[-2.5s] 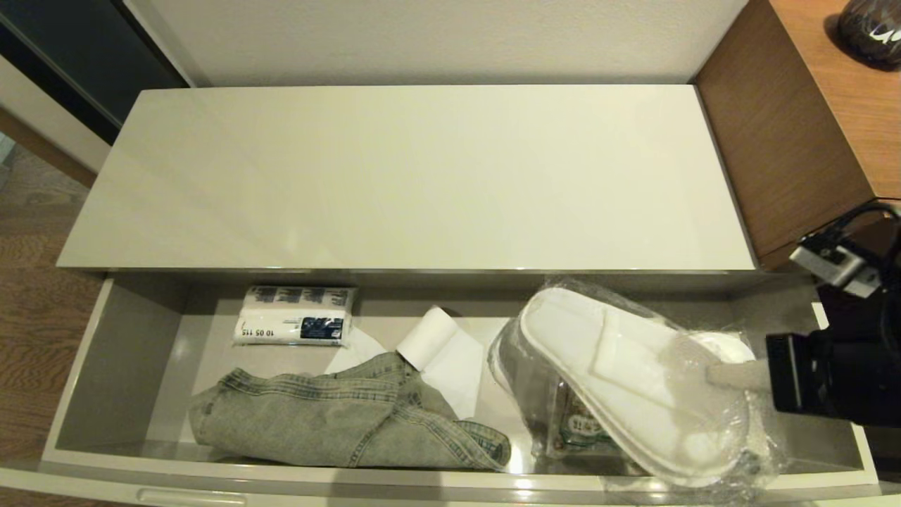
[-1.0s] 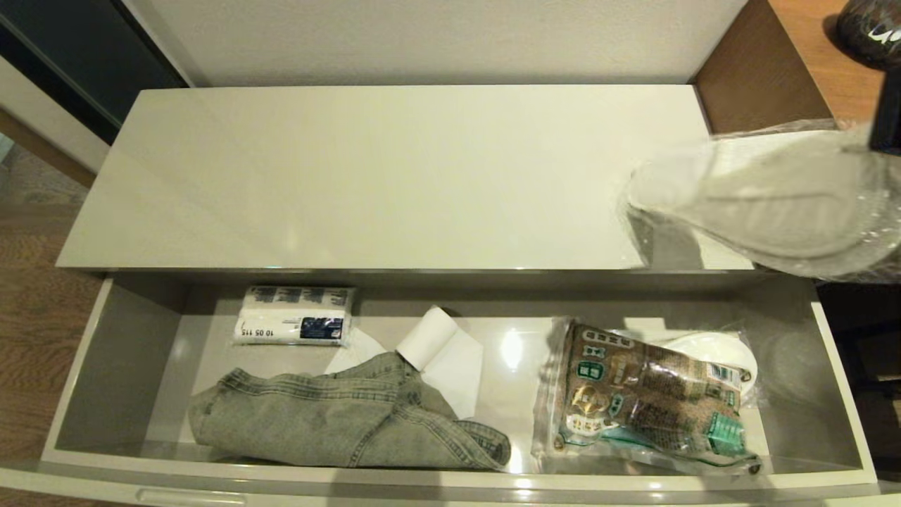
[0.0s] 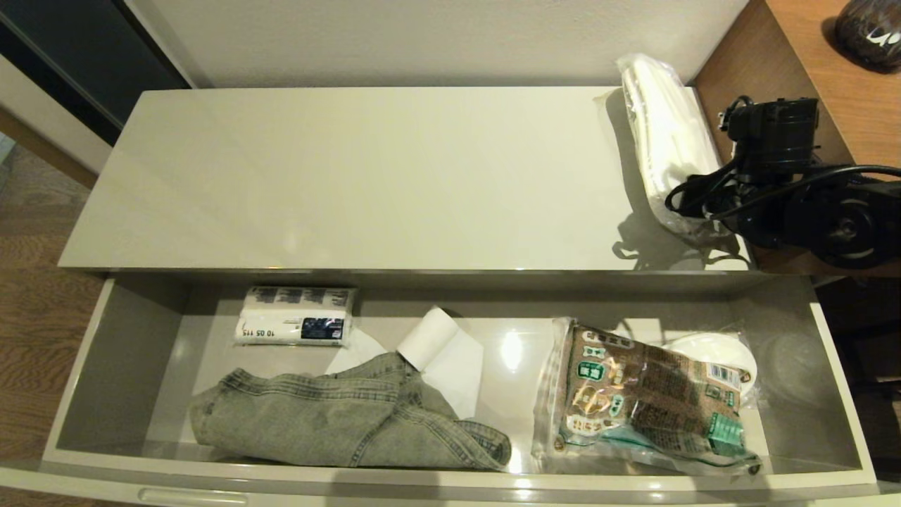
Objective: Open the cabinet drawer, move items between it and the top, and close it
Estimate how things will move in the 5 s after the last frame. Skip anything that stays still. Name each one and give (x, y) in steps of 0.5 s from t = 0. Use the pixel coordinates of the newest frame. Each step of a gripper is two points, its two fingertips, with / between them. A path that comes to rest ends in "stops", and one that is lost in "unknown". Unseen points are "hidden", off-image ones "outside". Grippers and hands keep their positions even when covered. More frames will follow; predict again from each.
robot's right gripper: (716, 202)/(718, 202) (728, 203)/(742, 204) (706, 194)/(767, 197) (733, 207)/(828, 223) (787, 356)/(890, 384) (862, 404)/outside outside outside stops

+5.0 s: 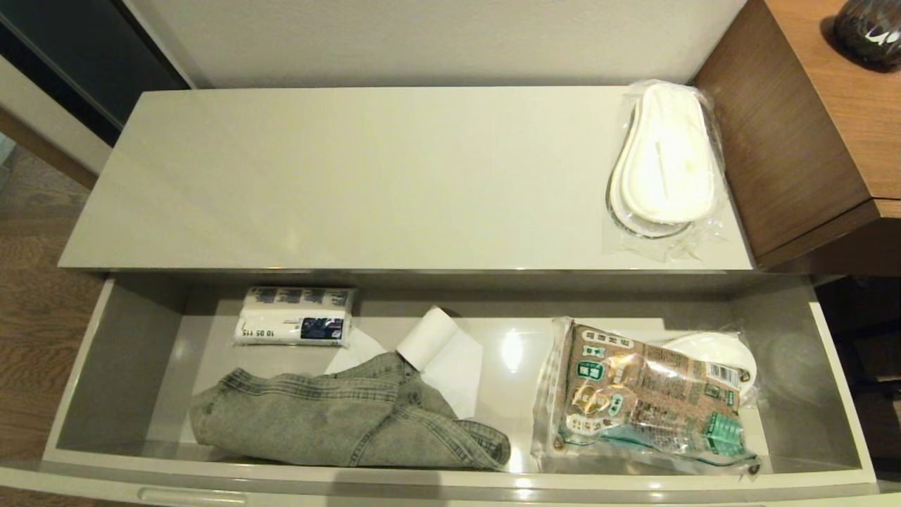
robot's left gripper: outside outside outside outside outside outside outside outside outside outside (196, 477)/(208, 471)

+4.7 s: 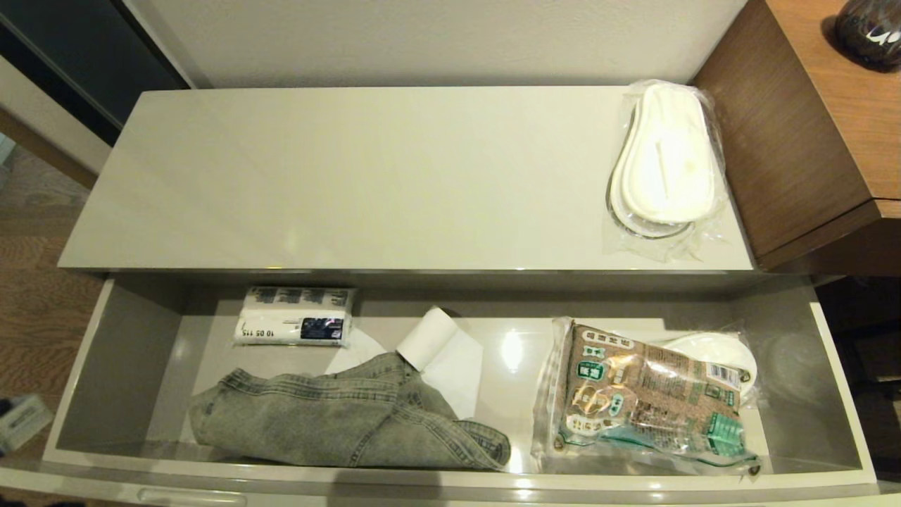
grey denim garment: (345, 420) (345, 420) (345, 420) (349, 416) (354, 413) stops
robot's left gripper: outside (223, 431)/(254, 408) (228, 422)/(279, 388) (243, 431)/(301, 394) (260, 420)/(316, 383) (274, 405)/(323, 365) (282, 407)/(324, 364) (294, 396)/(309, 380) (296, 387)/(298, 386) (294, 385)/(296, 383) (280, 367)/(281, 365)

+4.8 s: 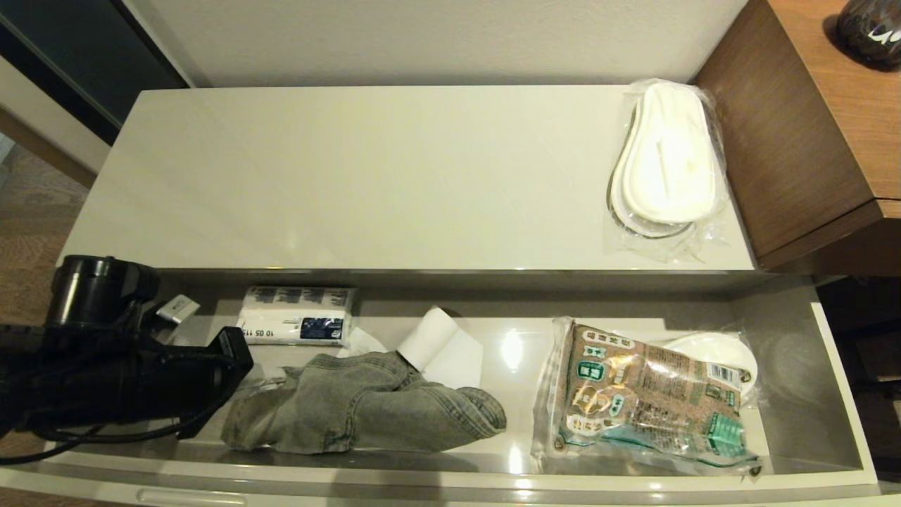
robot's left gripper: (286, 376)/(288, 373) (270, 369)/(273, 366) (258, 380)/(285, 338) (259, 389)/(293, 333) (259, 394)/(295, 333) (249, 396)/(280, 330) (237, 395)/(264, 330) (236, 390)/(262, 327) (231, 396)/(260, 334) (235, 417)/(275, 359) (247, 431)/(290, 375)

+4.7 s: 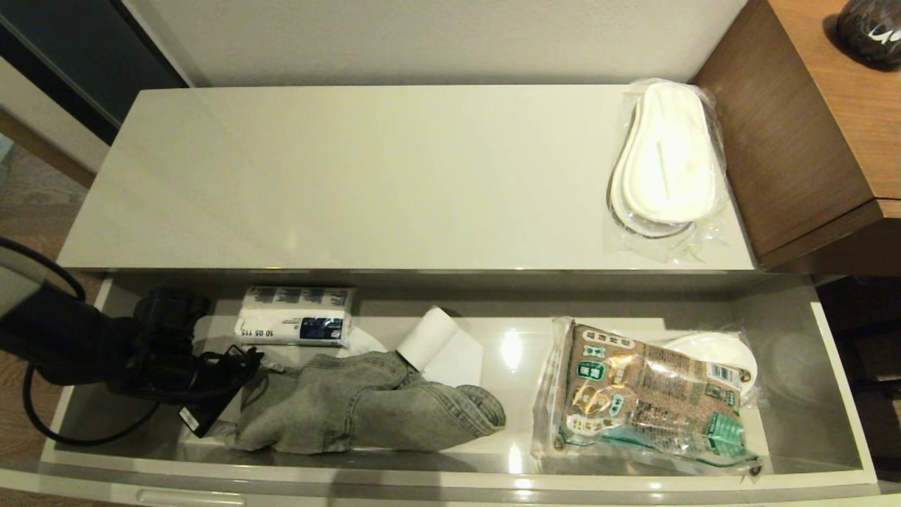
robot's left gripper: (241, 422)/(283, 366) (248, 433)/(291, 377) (251, 456)/(299, 400) (251, 469)/(303, 415) (255, 453)/(304, 400) (255, 407)/(300, 354) (225, 379)/(281, 317) (135, 428)/(214, 346) (196, 451)/(271, 385) (246, 448)/(309, 396) (255, 440)/(315, 394)

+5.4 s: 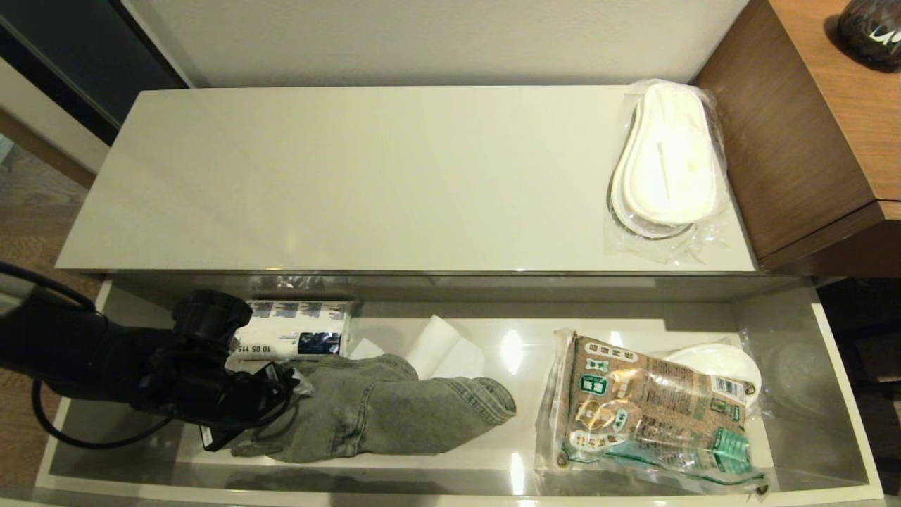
grey denim garment: (366, 410) (367, 408) (367, 408) (370, 407) (370, 407) (370, 407) (371, 407) (375, 404) (348, 380) (290, 331) (223, 275)
robot's left gripper: (257, 438)/(316, 393) (266, 432)/(323, 389) (277, 425)/(331, 383) (286, 426)/(337, 384) (288, 426)/(338, 386) (304, 412)/(322, 397) (309, 399)/(311, 398) (305, 385)/(307, 383) (267, 366)/(269, 364) (213, 368)/(216, 366) (97, 240)/(98, 236)

